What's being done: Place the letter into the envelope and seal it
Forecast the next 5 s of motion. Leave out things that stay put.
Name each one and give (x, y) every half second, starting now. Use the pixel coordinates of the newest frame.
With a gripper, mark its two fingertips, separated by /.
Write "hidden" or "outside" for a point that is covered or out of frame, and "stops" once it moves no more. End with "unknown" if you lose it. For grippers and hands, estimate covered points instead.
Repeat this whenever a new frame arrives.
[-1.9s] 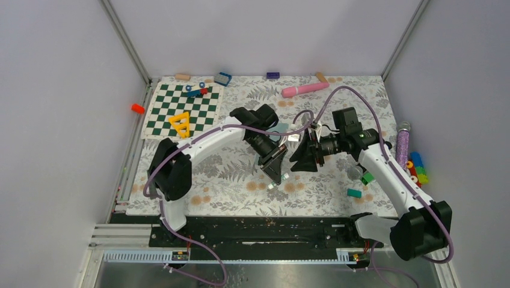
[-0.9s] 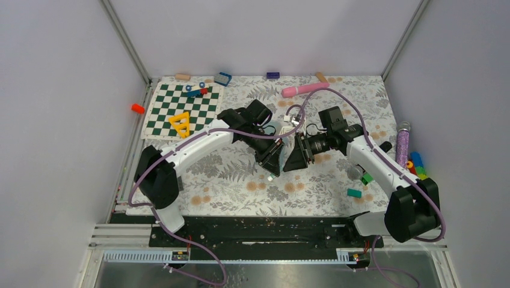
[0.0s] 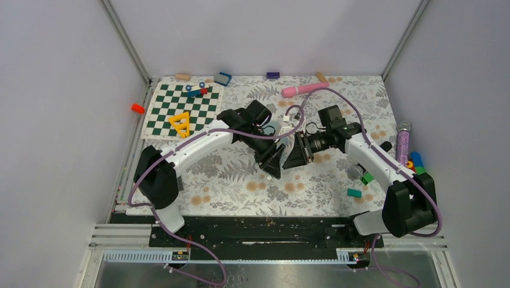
robot's left gripper: (278, 170)/(281, 177) (279, 173)/(279, 175) (279, 173)/(280, 176) (279, 171)/(280, 173) (280, 170)/(280, 172) (279, 169)/(280, 171) (280, 170)/(281, 172) (280, 170)/(281, 172) (279, 170)/(280, 172) (275, 164)/(281, 175) (214, 131)/(230, 140)

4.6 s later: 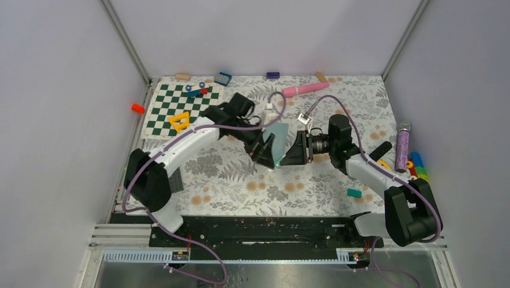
green and white glue stick: (281, 163) (282, 163) (283, 162) (283, 162) (283, 162) (293, 152) (297, 148) (300, 145) stops
robot's left gripper: (266, 154)/(274, 166) (205, 139)/(222, 149) (196, 141)/(210, 149) (199, 149)/(209, 153) (208, 149)/(209, 150) (221, 152)/(222, 154) (225, 163)/(226, 166) (229, 162)/(230, 172) (227, 154)/(234, 168) (219, 160)/(235, 167) (221, 155)/(238, 158)
robot's right gripper: (280, 162)/(280, 161) (286, 159)/(286, 157) (286, 161)/(286, 159) (286, 161)/(286, 160) (286, 161)/(286, 160) (294, 154)/(294, 152) (304, 147)/(305, 145) (305, 144)/(305, 142) stops

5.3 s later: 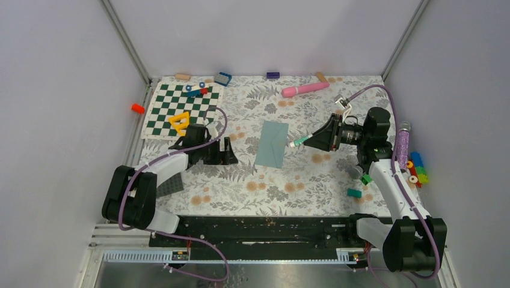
robot's left gripper: (222, 161)/(237, 161) (225, 168)/(231, 167) (222, 166)/(227, 166) (221, 165)/(225, 164) (224, 165)/(227, 164) stops

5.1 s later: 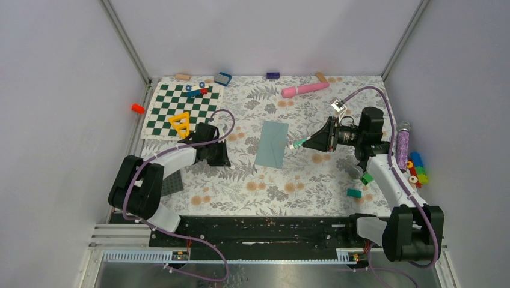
robot's left gripper: (229, 165)/(230, 165) (227, 150)/(227, 150) (225, 150)/(226, 150) (228, 152)/(228, 153) (230, 152)/(232, 154) (233, 153)/(235, 157) (235, 154)/(237, 158) (233, 149)/(237, 152) (232, 149)/(233, 151) (230, 152)/(232, 155) (231, 155)/(233, 158)

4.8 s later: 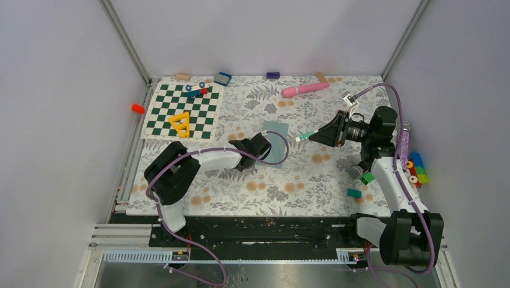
robot's left gripper: (231, 154)/(233, 157) (232, 158)/(234, 160) (235, 160)/(237, 163) (220, 128)/(233, 141) (219, 128)/(213, 147) (225, 145)/(212, 158) (235, 146)/(220, 156) (235, 151)/(222, 158) (231, 152)/(225, 155) (230, 151)/(226, 153) (236, 151)/(231, 154)

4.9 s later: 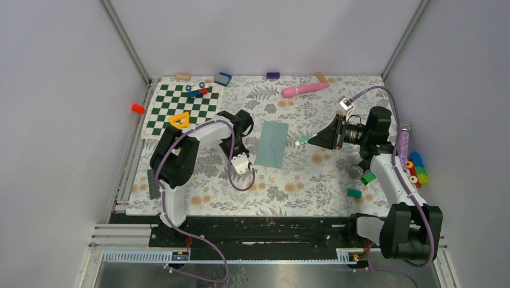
robot's left gripper: (235, 151)/(230, 154) (241, 158)/(237, 162) (243, 156)/(230, 172) (243, 150)/(229, 164) (242, 145)/(229, 160) (214, 91)/(221, 115) (223, 128)/(228, 149) (240, 152)/(231, 172) (241, 153)/(232, 168) (240, 160)/(235, 167) (239, 162)/(236, 165)

